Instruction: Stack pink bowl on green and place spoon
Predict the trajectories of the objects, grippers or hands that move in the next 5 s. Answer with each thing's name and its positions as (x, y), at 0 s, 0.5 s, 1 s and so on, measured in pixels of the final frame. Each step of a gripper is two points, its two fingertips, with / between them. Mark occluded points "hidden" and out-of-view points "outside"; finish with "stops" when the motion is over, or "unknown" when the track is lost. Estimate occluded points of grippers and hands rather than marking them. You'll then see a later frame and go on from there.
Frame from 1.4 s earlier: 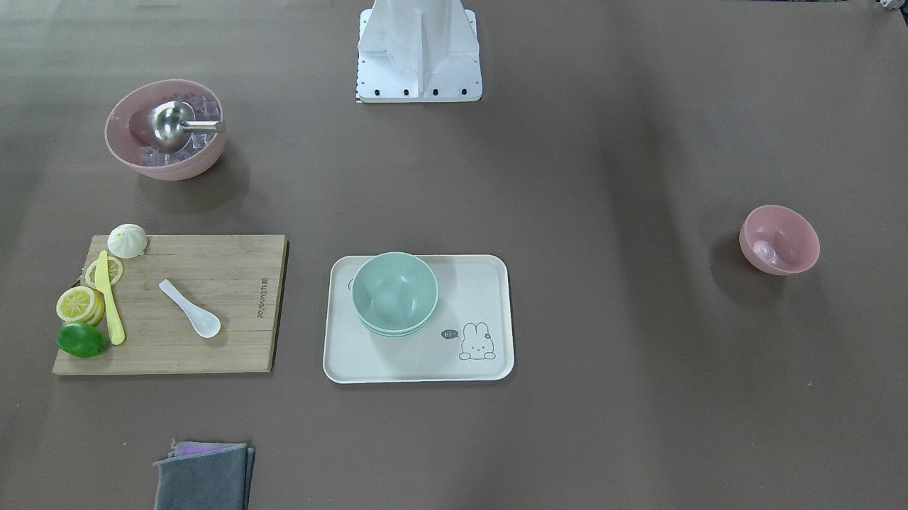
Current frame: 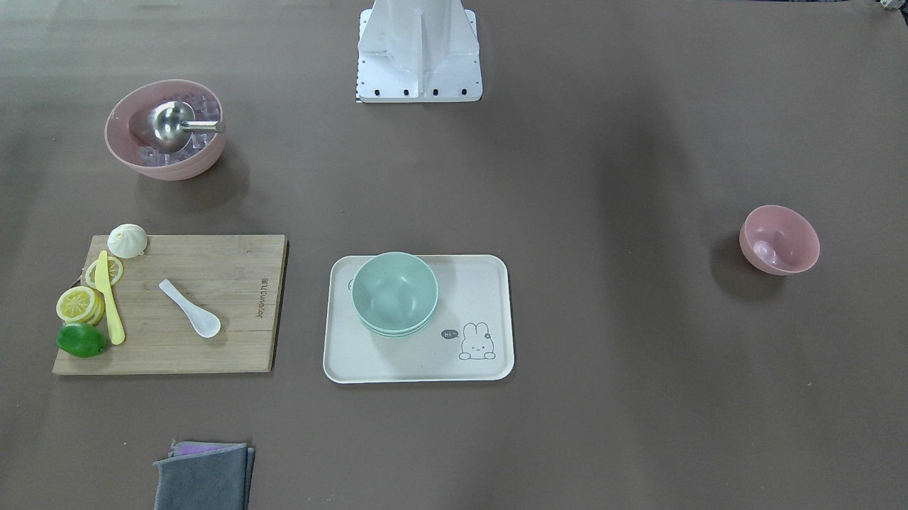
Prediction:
small pink bowl: (779, 239) (779, 239) (779, 239) (779, 239) (779, 239) (777, 242) (773, 248) (721, 248) (656, 245) (584, 247) (501, 258)
robot's left gripper: outside outside outside outside/(859, 237) (861, 271)/(811, 257) (831, 268)/(797, 256) (813, 262)/(809, 261) (798, 257)/(796, 256) (741, 251)/(739, 251) (605, 245)/(603, 245) (477, 243)/(475, 243)
robot's right gripper: outside outside outside (32, 244)/outside (58, 251)/outside stops

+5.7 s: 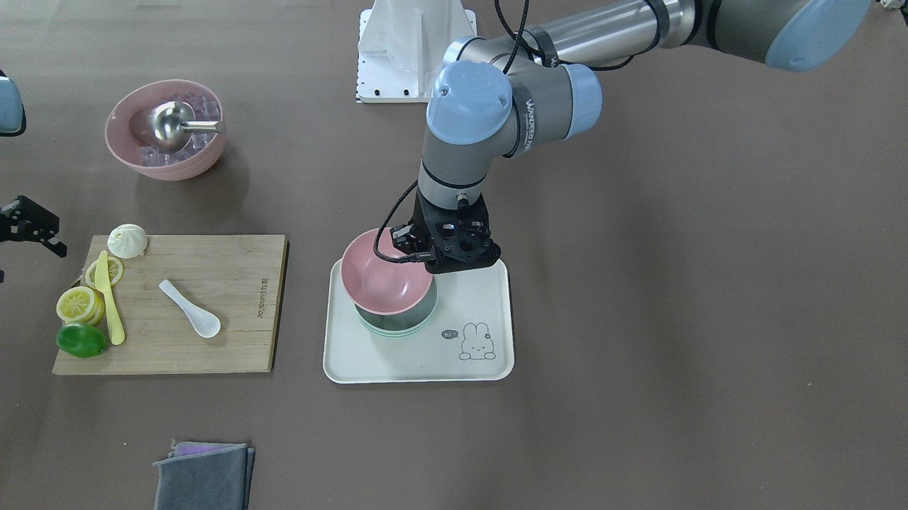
robot's left gripper: (432, 264)/(430, 264) (437, 278)/(435, 278) (440, 280)/(438, 280) (439, 279)/(436, 280) (479, 281)/(439, 280) (676, 258)/(618, 244) (888, 245)/(824, 221) outside/(897, 196) stops
robot's right gripper: (62, 256)/(3, 279) (63, 257)/(4, 281) (64, 258)/(4, 281) (64, 258)/(4, 282) (67, 261)/(7, 286) (80, 264)/(20, 292) (95, 262)/(38, 297) (156, 270)/(106, 306) (190, 278)/(146, 310) (188, 286)/(158, 307) (186, 289)/(162, 305)

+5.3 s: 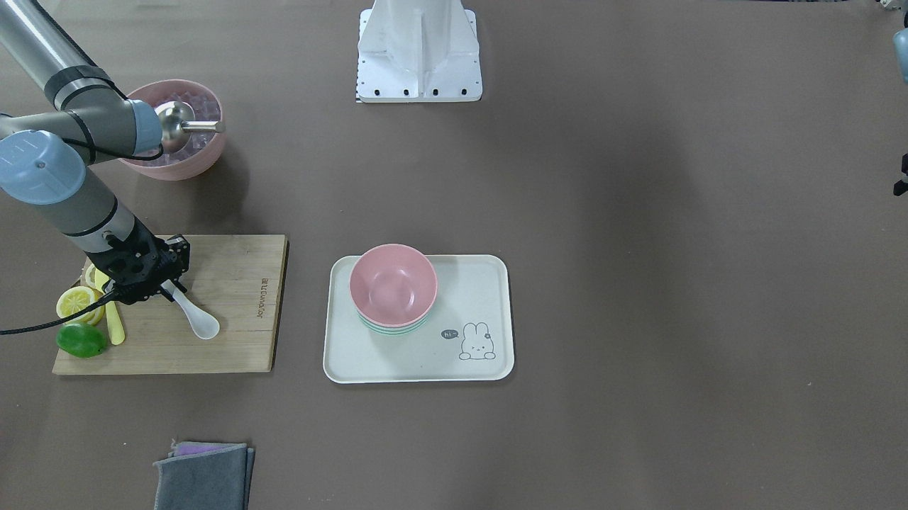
white soup spoon: (191, 310) (224, 309) (262, 303) (351, 264) (373, 269) (393, 273) stops
robot's left gripper: outside/(901, 192) outside/(901, 192) outside/(901, 192) outside/(901, 192) outside/(900, 190) outside/(900, 190) outside/(900, 189) outside outside stops
robot's right gripper: (181, 294)/(171, 301) (189, 299)/(180, 306) (258, 276)/(247, 281) (357, 239)/(346, 239) (395, 240)/(385, 240) (398, 247)/(377, 247) (403, 255)/(347, 254) (329, 286)/(266, 286) (182, 303)/(108, 306) (6, 284)/outside outside

